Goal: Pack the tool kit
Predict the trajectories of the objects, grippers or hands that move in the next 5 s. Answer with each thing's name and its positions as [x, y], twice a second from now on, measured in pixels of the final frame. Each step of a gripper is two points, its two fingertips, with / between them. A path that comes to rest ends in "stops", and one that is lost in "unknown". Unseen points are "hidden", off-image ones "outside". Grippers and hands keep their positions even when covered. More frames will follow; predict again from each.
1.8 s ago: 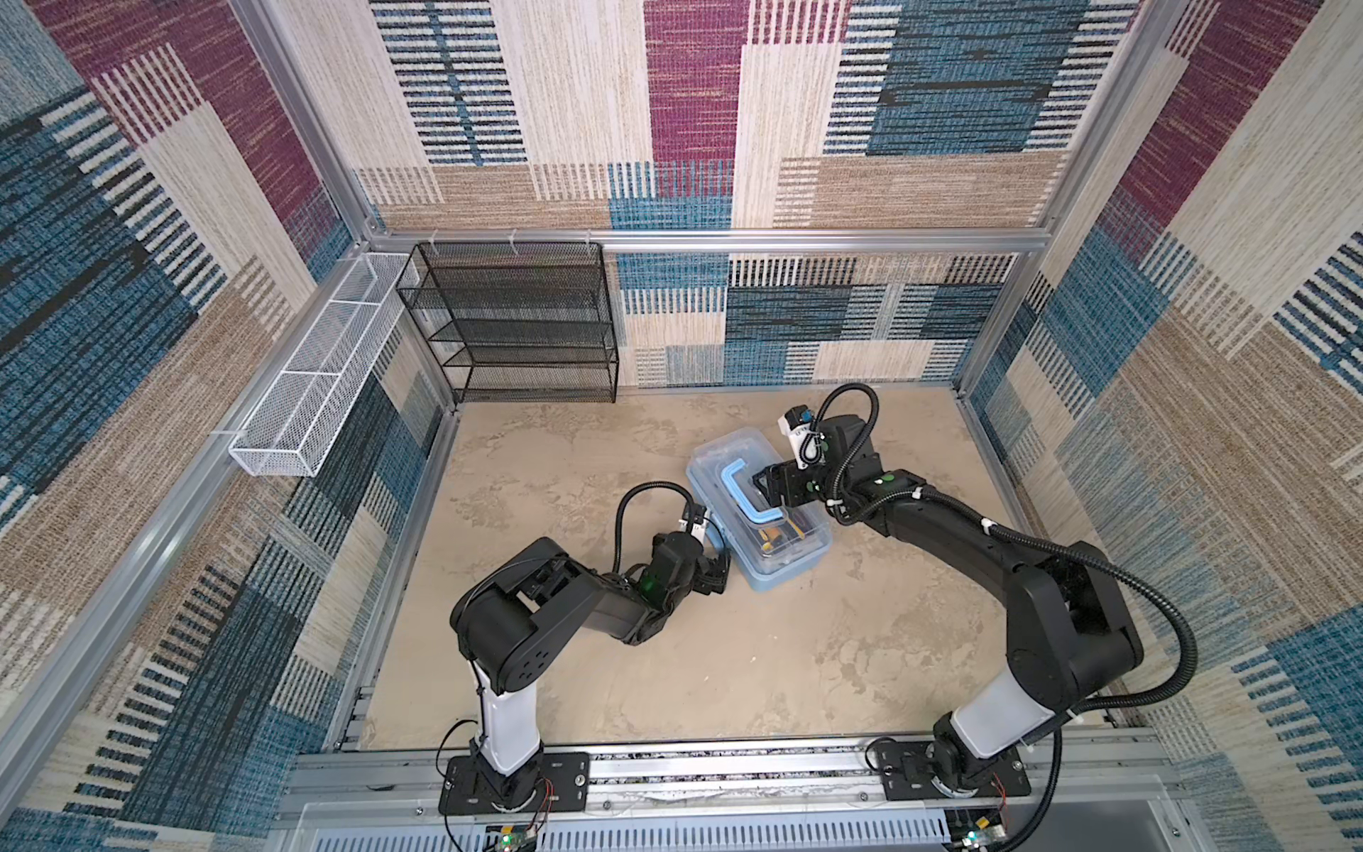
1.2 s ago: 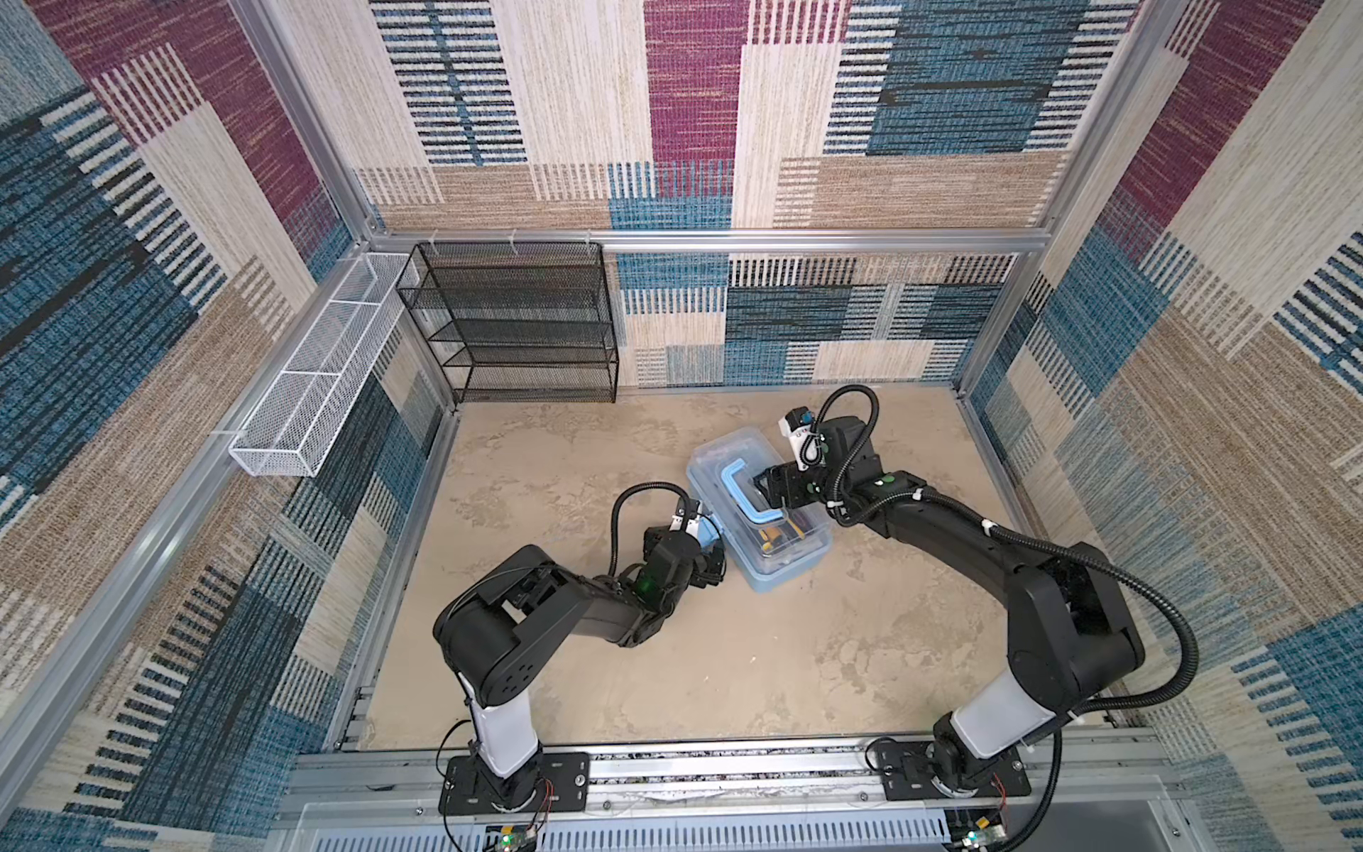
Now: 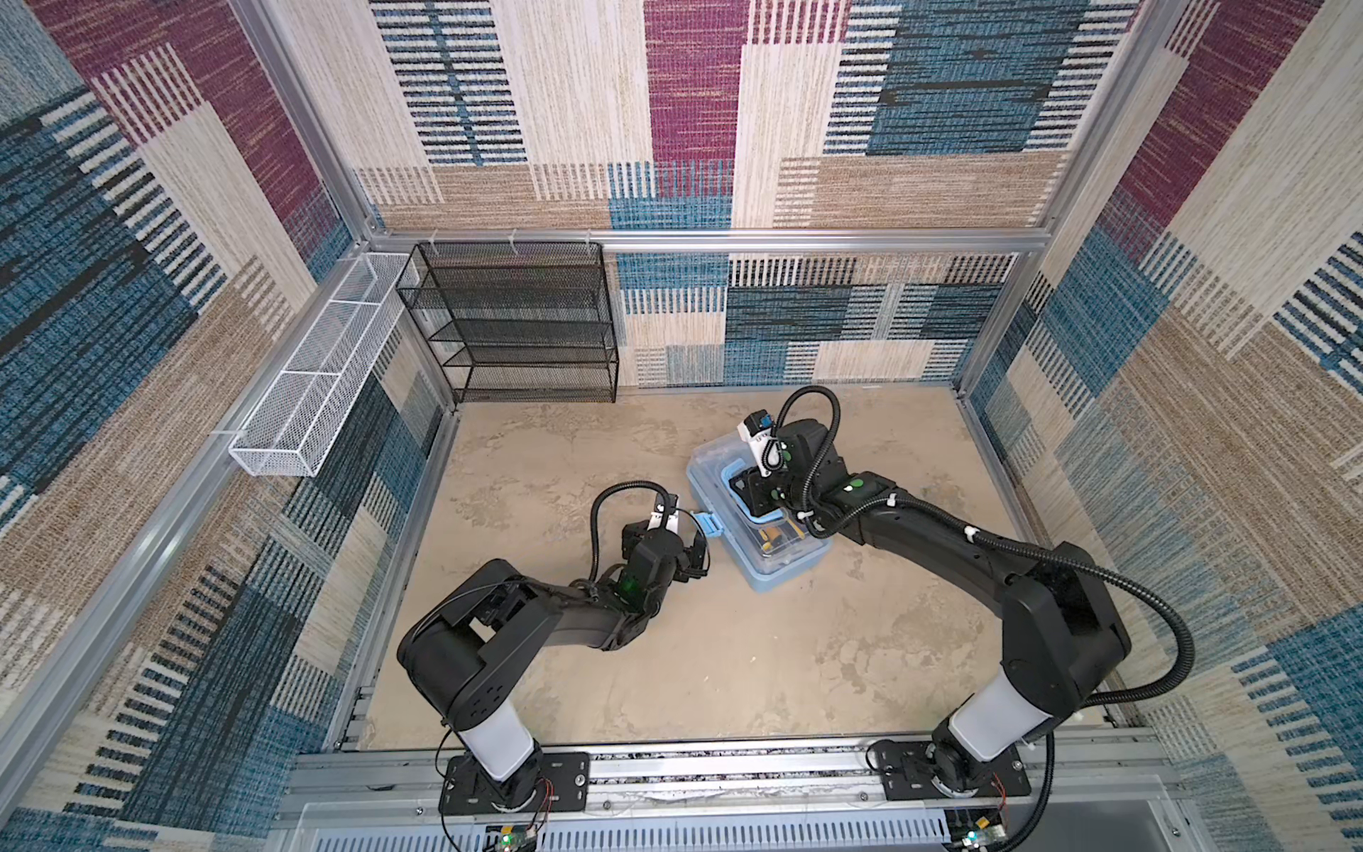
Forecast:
robot's right gripper: [731, 483]/[742, 478] [716, 492]/[720, 490] [701, 508]/[706, 506] [700, 512]/[705, 510] [702, 512]/[705, 511] [703, 511]/[706, 510] [702, 512]/[705, 511] [709, 518]/[711, 517] [715, 517]/[719, 516] [704, 505]/[714, 502] [698, 496]/[710, 492]

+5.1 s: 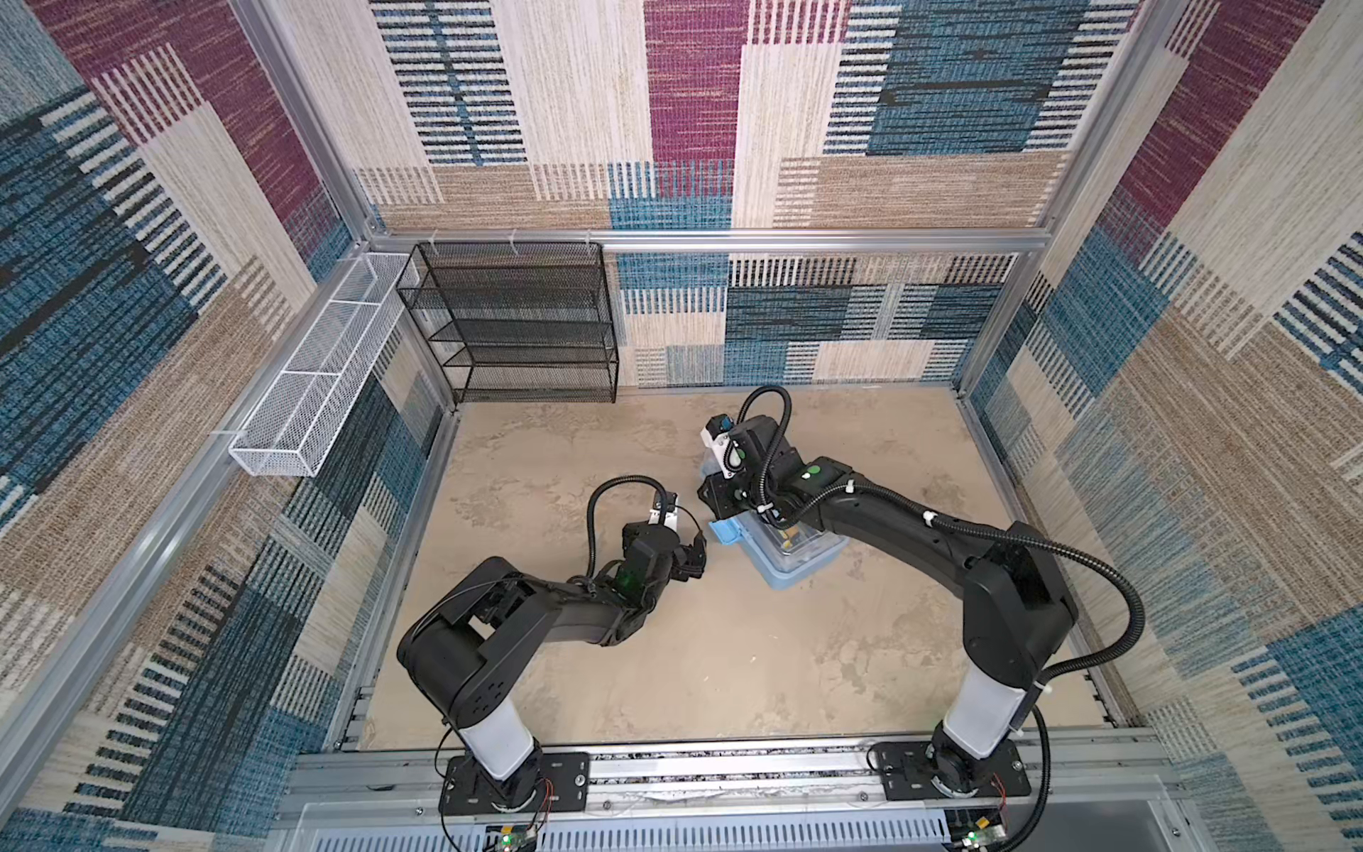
robot's left gripper: [651, 524]/[700, 534] [663, 535]/[709, 546] [671, 530]/[716, 539] [671, 522]/[718, 531] [672, 519]/[718, 528] [672, 517]/[719, 527] stops
robot's right gripper: [699, 493]/[711, 489] [709, 471]/[724, 467] [723, 472]/[738, 468] [729, 477]/[744, 473] [732, 479]/[747, 475] [733, 482]/[748, 478] stops

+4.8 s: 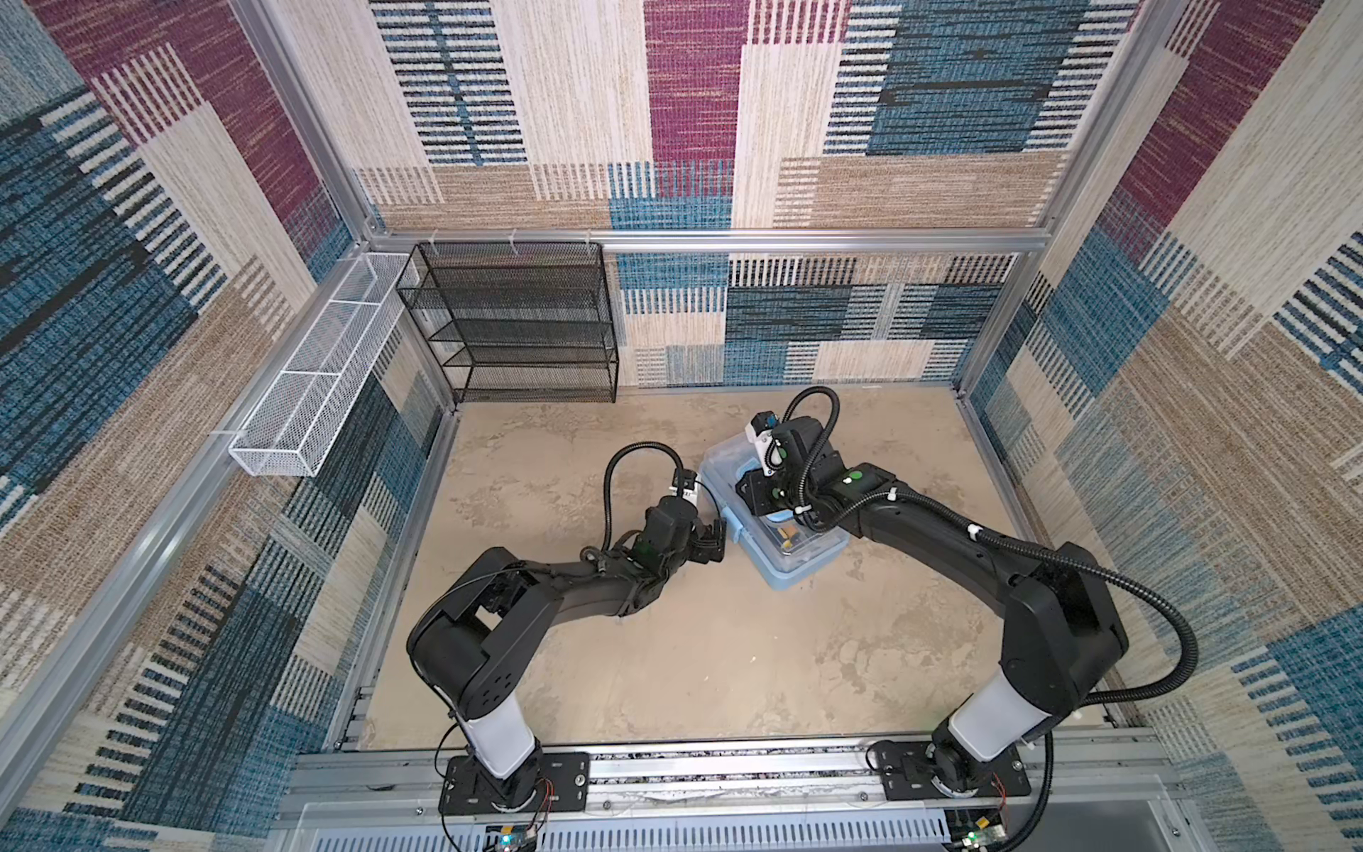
robot's right gripper: [737, 488]/[752, 484] [737, 489]/[752, 485] [737, 489]/[752, 485] [738, 490]/[753, 487] [738, 491]/[753, 488] [737, 488]/[754, 484] [758, 467]/[796, 459] [776, 489]/[817, 474] [774, 488]/[807, 474] stops

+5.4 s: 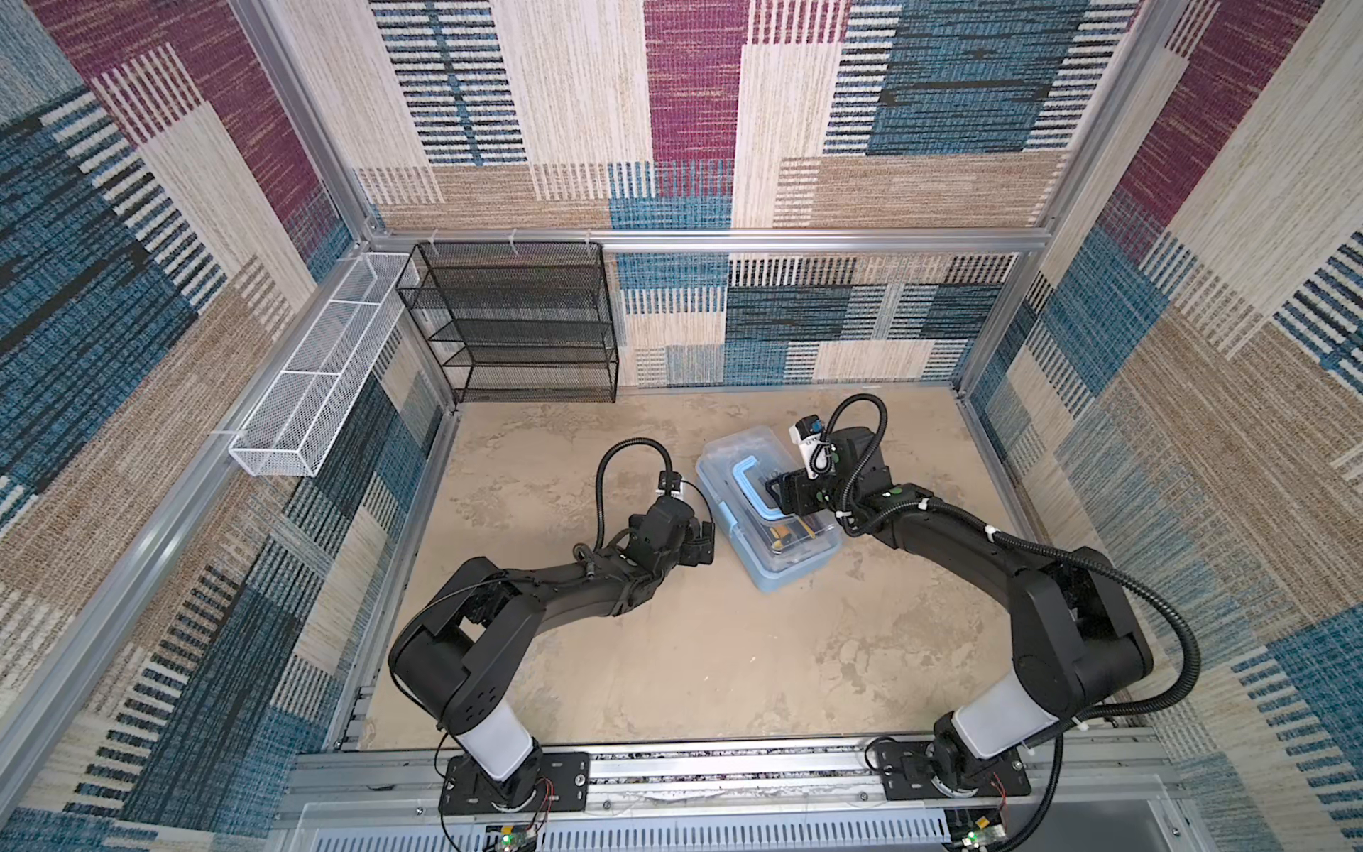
robot's left gripper: [658, 522]/[709, 527] [642, 528]/[694, 533] [640, 529]/[692, 533] [638, 529]/[690, 532] [618, 533]/[670, 529] [588, 528]/[642, 521] [530, 521]/[590, 512] [491, 542]/[547, 533] [502, 529]/[555, 523] [499, 520]/[552, 513] [499, 519]/[553, 510]
robot's right gripper: [766, 488]/[798, 478] [749, 490]/[782, 481] [746, 497]/[783, 489] [754, 489]/[798, 478] [863, 467]/[922, 463] [895, 499]/[953, 507] [884, 496]/[939, 501] stops

